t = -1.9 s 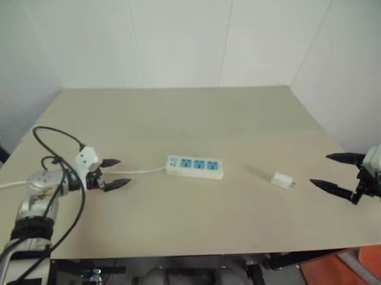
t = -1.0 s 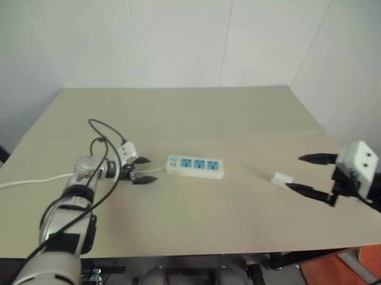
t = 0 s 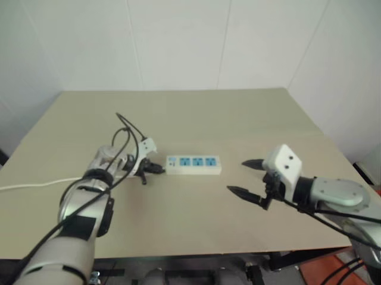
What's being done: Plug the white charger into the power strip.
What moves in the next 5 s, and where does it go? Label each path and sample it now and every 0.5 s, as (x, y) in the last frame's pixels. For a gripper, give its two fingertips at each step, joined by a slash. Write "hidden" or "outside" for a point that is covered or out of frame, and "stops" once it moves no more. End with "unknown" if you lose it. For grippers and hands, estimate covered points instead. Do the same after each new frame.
white power strip with blue sockets: (193, 165) (190, 167) (188, 182) (188, 185) (189, 186) (188, 186) (190, 186) (192, 186) (200, 189) (209, 194) (212, 196)
left gripper: (163, 167)/(165, 171) (161, 175)/(164, 179) (161, 198)/(163, 202) (156, 197)/(164, 210) (151, 189)/(160, 208) (160, 182)/(169, 203) (167, 180)/(176, 201) (170, 182)/(178, 201) (178, 182)/(183, 202) (185, 182)/(188, 204) (189, 184)/(191, 205)
right gripper: (241, 163)/(226, 186) (228, 168)/(214, 189) (221, 171)/(208, 191) (221, 171)/(208, 192) (224, 171)/(211, 192) (226, 170)/(213, 191) (229, 167)/(215, 188) (231, 167)/(216, 187) (263, 147)/(250, 168) (276, 155)/(268, 174) (276, 167)/(269, 186)

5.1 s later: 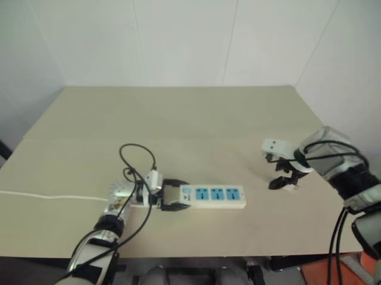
white power strip with blue sockets: (213, 197) (211, 196) (210, 196) (209, 196) (207, 195) stops
white charger: (287, 183) (286, 183) (280, 182) (251, 178) (222, 174) (201, 177) (196, 179) (195, 181) (194, 183) (194, 185) (196, 186)
left gripper: (189, 184)/(191, 205) (189, 184)/(190, 206) (188, 184)/(190, 206) (186, 184)/(188, 206) (184, 185)/(187, 206) stops
right gripper: (276, 170)/(268, 188) (277, 174)/(270, 187) (273, 174)/(268, 184) (244, 170)/(240, 180) (215, 166)/(212, 175) (195, 169)/(192, 178) (191, 171)/(188, 180) (190, 174)/(187, 183) (189, 176)/(186, 185) (188, 177)/(186, 187) (190, 179)/(188, 188)

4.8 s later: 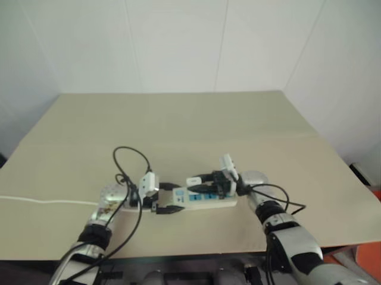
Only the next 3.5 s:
left gripper: (182, 187)/(185, 208) (183, 186)/(188, 207) (183, 187)/(186, 208) (182, 187)/(186, 208) (180, 188)/(184, 209) (169, 186)/(172, 209) (151, 183)/(152, 209) (133, 186)/(133, 211)
right gripper: (189, 179)/(187, 188) (192, 179)/(190, 188) (191, 179)/(189, 189) (190, 180)/(189, 190) (200, 177)/(199, 191) (220, 167)/(219, 186) (242, 154)/(242, 178) (273, 144)/(275, 173)

